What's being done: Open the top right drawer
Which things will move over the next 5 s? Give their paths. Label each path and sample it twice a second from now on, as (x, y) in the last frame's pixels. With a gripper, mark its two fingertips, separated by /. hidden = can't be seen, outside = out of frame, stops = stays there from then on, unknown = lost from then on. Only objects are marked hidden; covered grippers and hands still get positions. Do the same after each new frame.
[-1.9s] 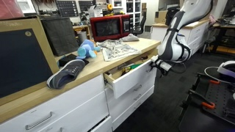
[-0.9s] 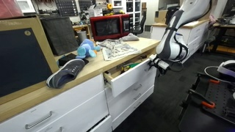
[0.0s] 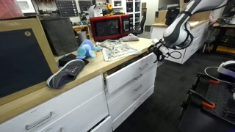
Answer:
white drawer with metal handle: (130, 70) (130, 70) (130, 70) (131, 70) (133, 72) (135, 72) stops
gripper: (154, 63)/(148, 55) (156, 58)/(150, 51) (152, 59)/(146, 52) (153, 65)/(146, 59) (155, 67)/(148, 61) (158, 66)/(150, 60) (164, 62)/(156, 57) (164, 59)/(155, 53) (161, 60)/(153, 54) (157, 62)/(149, 57) (158, 67)/(150, 62)

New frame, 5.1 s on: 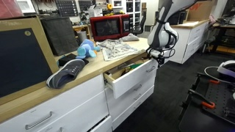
white drawer with metal handle: (135, 72) (139, 74) (143, 75) stops
gripper: (158, 67)/(150, 62) (167, 68)/(157, 65) (171, 63)/(161, 60) (172, 52)/(160, 49) (174, 49)/(161, 46) (172, 49)/(160, 46) (164, 48)/(152, 47) (154, 47)/(143, 46) (152, 46)/(146, 47) (156, 48)/(153, 50) (162, 47)/(157, 50)

